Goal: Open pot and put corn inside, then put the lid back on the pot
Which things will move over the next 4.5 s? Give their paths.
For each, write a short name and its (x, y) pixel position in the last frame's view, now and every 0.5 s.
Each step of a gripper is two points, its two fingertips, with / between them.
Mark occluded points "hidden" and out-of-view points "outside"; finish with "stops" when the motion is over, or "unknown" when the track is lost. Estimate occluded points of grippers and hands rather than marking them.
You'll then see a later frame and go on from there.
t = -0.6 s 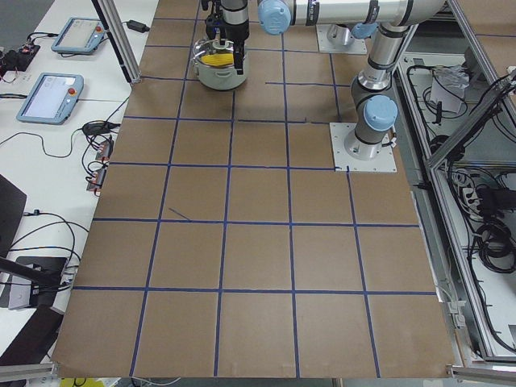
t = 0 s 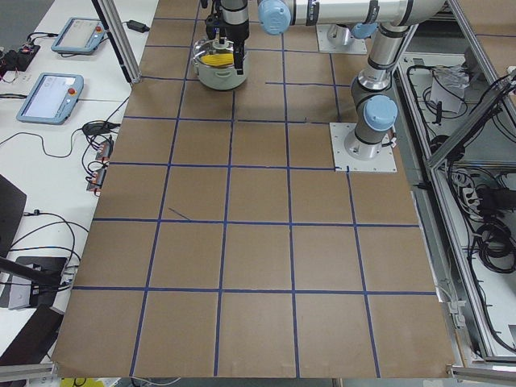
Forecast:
robot's right gripper: (221, 45)/(221, 37) (219, 40)/(219, 30) (219, 25)/(221, 15) (225, 7)/outside outside outside outside outside stops

